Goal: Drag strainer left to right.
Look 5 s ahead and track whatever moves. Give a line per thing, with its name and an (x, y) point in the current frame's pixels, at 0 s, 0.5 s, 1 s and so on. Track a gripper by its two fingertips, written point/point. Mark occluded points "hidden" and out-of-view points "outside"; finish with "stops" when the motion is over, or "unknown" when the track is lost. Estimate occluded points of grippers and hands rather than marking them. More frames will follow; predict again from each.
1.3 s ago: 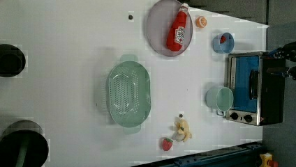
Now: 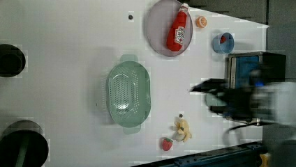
green oval strainer: (128, 94) (128, 94) (128, 94) (129, 94) (129, 94) (135, 92) (143, 89) (151, 89) (164, 89) (179, 88) (190, 89)
black robot gripper: (190, 90)/(209, 109) (134, 99)/(150, 120) (125, 83)/(132, 106) (129, 82)/(135, 105) (133, 82)/(137, 103) (140, 80)/(143, 100) (149, 78)/(151, 99) (158, 79)/(159, 99) (169, 78)/(170, 98) (181, 79)/(183, 98) (192, 80)/(194, 98)

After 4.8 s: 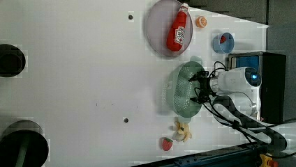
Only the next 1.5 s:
green oval strainer: (187, 89) (195, 89) (199, 89) (200, 89)
black robot gripper: (188, 80)/(190, 99) (198, 78)/(201, 96) (201, 81)/(206, 99) (226, 86)/(234, 106)

